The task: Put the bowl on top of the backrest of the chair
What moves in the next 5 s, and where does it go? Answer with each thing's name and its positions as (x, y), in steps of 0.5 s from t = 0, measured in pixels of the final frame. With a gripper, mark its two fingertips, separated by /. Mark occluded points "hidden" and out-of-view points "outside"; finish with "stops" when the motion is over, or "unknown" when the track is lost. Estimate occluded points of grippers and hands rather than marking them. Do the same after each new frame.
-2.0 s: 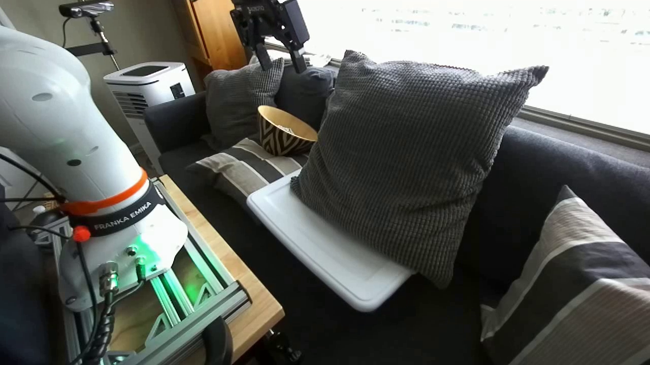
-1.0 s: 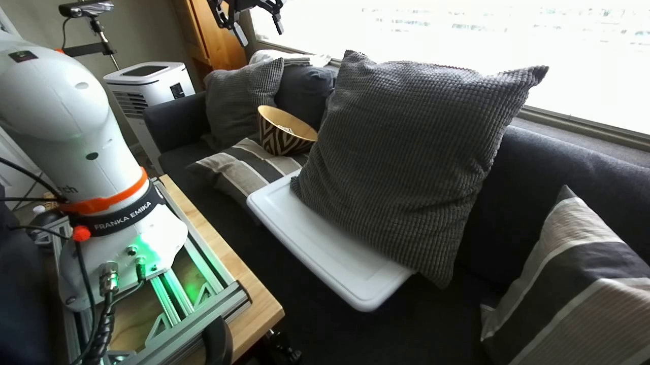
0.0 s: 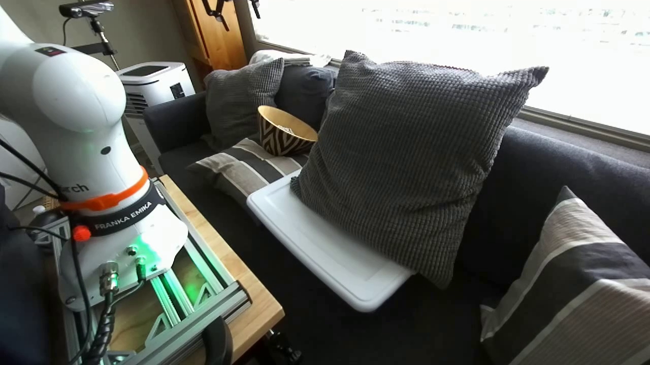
gripper: (259, 18)/(230, 30) (259, 16)/(232, 27) (258, 16)/(231, 27) (251, 30)/(226, 39) (255, 57)/(231, 62) (268, 74)/(246, 77) (268, 90)/(248, 92) (269, 107)/(249, 109) (269, 106)/(249, 109) (270, 108)/(251, 110) (272, 117)/(253, 119)

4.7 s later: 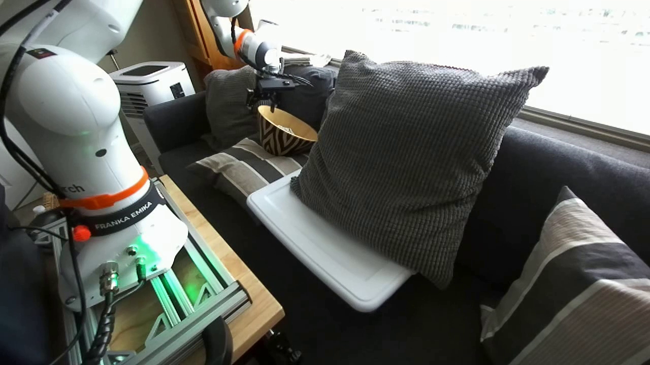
zebra-patterned wooden bowl: (286, 132) (286, 133) (286, 132) (286, 131) (286, 131) (288, 129) (290, 117) (286, 100) (276, 82) (275, 61) (275, 56)
gripper: (272, 112)/(253, 114) (271, 121)/(253, 123) (266, 127)/(258, 128) (264, 125)/(260, 126) (263, 125)/(259, 126) (263, 125)/(259, 126) (265, 116)/(261, 118) (260, 101)/(256, 105) (250, 86)/(246, 89) (248, 62)/(243, 66) (250, 59)/(246, 62)

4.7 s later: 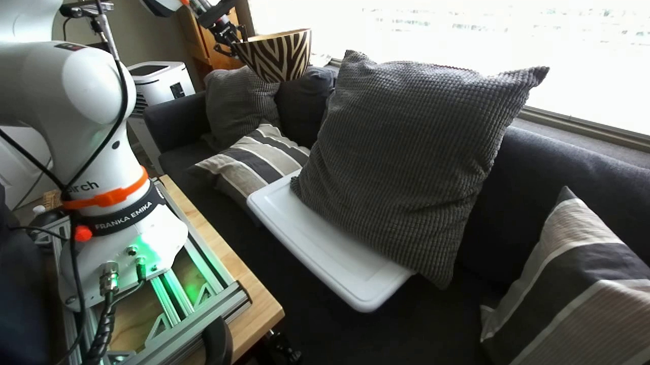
zebra-patterned wooden bowl: (275, 54) (276, 57) (290, 57) (304, 52) (321, 43) (334, 47) (338, 53) (339, 62) (342, 70) (353, 66) (365, 59)
gripper: (250, 57)/(246, 61) (250, 59)/(245, 63) (260, 70)/(256, 74) (279, 50)/(275, 54) (297, 45)/(293, 48) (311, 48)/(306, 51) (316, 51)/(312, 54) (314, 62)/(310, 65) (317, 74)/(312, 76) (330, 68)/(326, 71) (343, 68)/(340, 71)

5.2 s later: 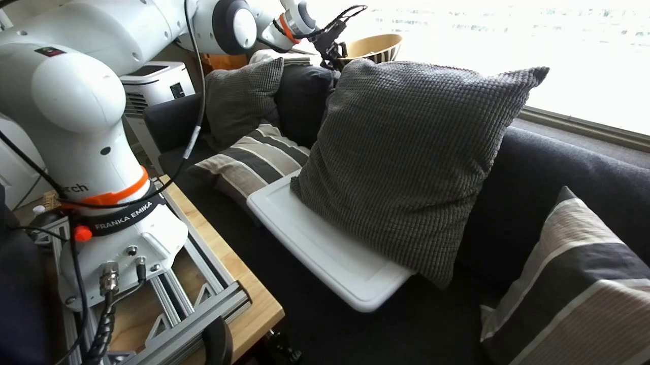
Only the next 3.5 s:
zebra-patterned wooden bowl: (371, 58) (378, 59) (384, 61) stops
gripper: (347, 68)/(344, 72) (353, 71)/(350, 75) (359, 69)/(354, 74) (362, 45)/(350, 60) (348, 46)/(330, 58) (331, 40)/(310, 47) (323, 31)/(303, 32) (318, 35)/(298, 34)

